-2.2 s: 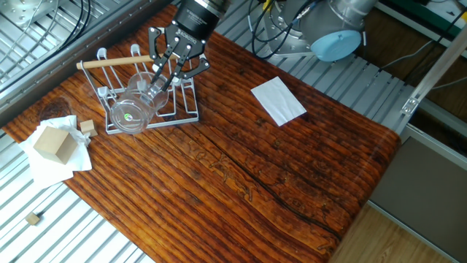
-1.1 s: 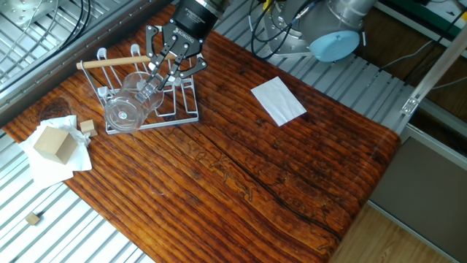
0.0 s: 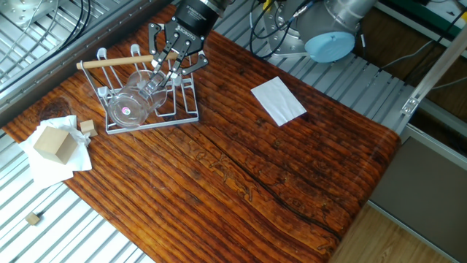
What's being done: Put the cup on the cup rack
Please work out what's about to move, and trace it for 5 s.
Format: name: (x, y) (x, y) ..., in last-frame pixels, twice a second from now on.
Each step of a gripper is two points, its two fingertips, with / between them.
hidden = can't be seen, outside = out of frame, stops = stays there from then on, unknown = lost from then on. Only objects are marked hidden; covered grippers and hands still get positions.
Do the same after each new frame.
clear plastic cup with handle: (138, 99) (140, 99) (143, 99) (144, 99) (143, 98) (143, 96) (145, 92) stops
gripper: (154, 82)/(154, 82) (156, 83)/(156, 83) (161, 84)/(160, 84) (163, 83)/(163, 83) (163, 81)/(163, 81) (163, 80)/(163, 80) (165, 76)/(165, 76) (164, 75)/(164, 75) (166, 76)/(165, 76) (171, 80)/(163, 77) (177, 83)/(164, 77)

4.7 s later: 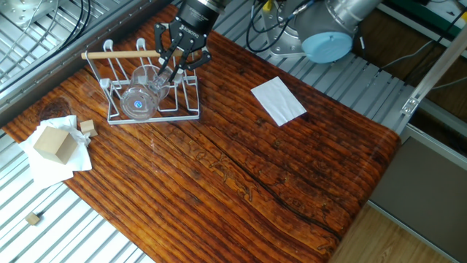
clear plastic cup with handle: (145, 92) (144, 90) (145, 90) (149, 89) (155, 93) (162, 96) (167, 99) (168, 98) (169, 96) (171, 94) (172, 92)
white wire cup rack with wooden handle: (147, 82) (147, 82) (148, 81) (149, 80) (149, 86) (149, 93) (149, 98) stops
gripper: (172, 81)/(163, 77) (177, 83)/(165, 78) (183, 85)/(165, 78) (185, 87)/(167, 80) (192, 89)/(168, 80) (178, 86)/(178, 86) (178, 87)/(178, 86) (180, 86)/(179, 86) (182, 82)/(181, 82) (184, 77)/(184, 77) (188, 76)/(187, 75)

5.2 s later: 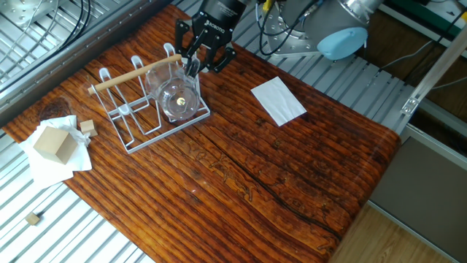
clear plastic cup with handle: (173, 91) (177, 93) (177, 95) (178, 98) (179, 103) (180, 111) (179, 113) (177, 112) (177, 111) (175, 108) (174, 107)
gripper: (187, 76)/(187, 75) (186, 77)/(186, 76) (184, 78)/(184, 78) (182, 79)/(182, 79) (185, 88)/(185, 88) (187, 97)/(187, 97) (189, 100)/(189, 100) (191, 99)/(191, 99) (193, 98)/(193, 98) (190, 95)/(190, 94) (189, 94)/(188, 94)

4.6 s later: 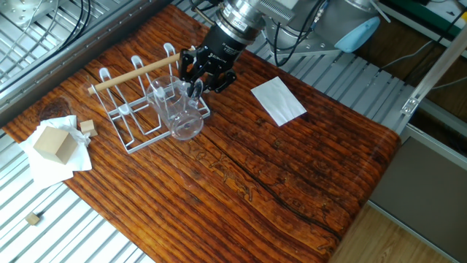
gripper: (190, 94)/(189, 94) (189, 94)/(189, 94) (188, 97)/(187, 97) (184, 99)/(183, 99) (185, 100)/(184, 100) (193, 105)/(193, 105) (197, 109)/(197, 109) (197, 109)/(197, 109) (195, 106)/(195, 106) stops

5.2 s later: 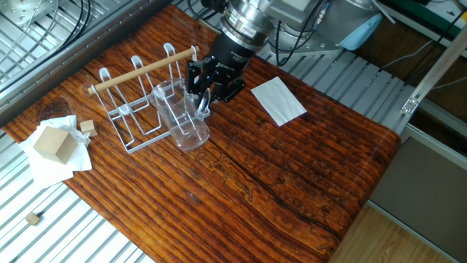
clear plastic cup with handle: (180, 115) (179, 118) (179, 118) (179, 118) (179, 118) (180, 112) (180, 112) (215, 108) (215, 120) (213, 144) (212, 152)
gripper: (198, 106)/(197, 106) (197, 110)/(196, 110) (196, 108)/(196, 108) (197, 104)/(196, 104) (199, 100)/(199, 100) (203, 101)/(202, 101) (208, 100)/(207, 100) (210, 108)/(210, 108) (209, 128)/(209, 128) (207, 143)/(207, 143) (206, 151)/(206, 151)

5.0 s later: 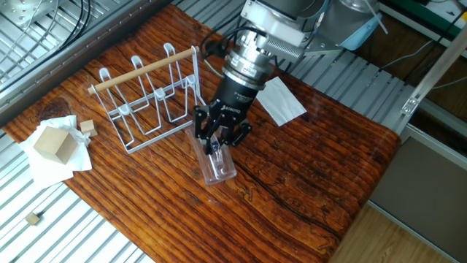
clear plastic cup with handle: (212, 152) (213, 155) (216, 155) (220, 156) (224, 158) (227, 153) (230, 148) (236, 132) (231, 130) (228, 125) (225, 120)
gripper: (207, 152)/(206, 151) (207, 154)/(207, 154) (210, 155)/(210, 155) (218, 157)/(213, 156) (225, 155)/(216, 154) (221, 152)/(221, 152) (224, 143)/(224, 143) (230, 130)/(229, 130) (226, 127)/(225, 127) (225, 120)/(224, 120) (221, 115)/(221, 115)

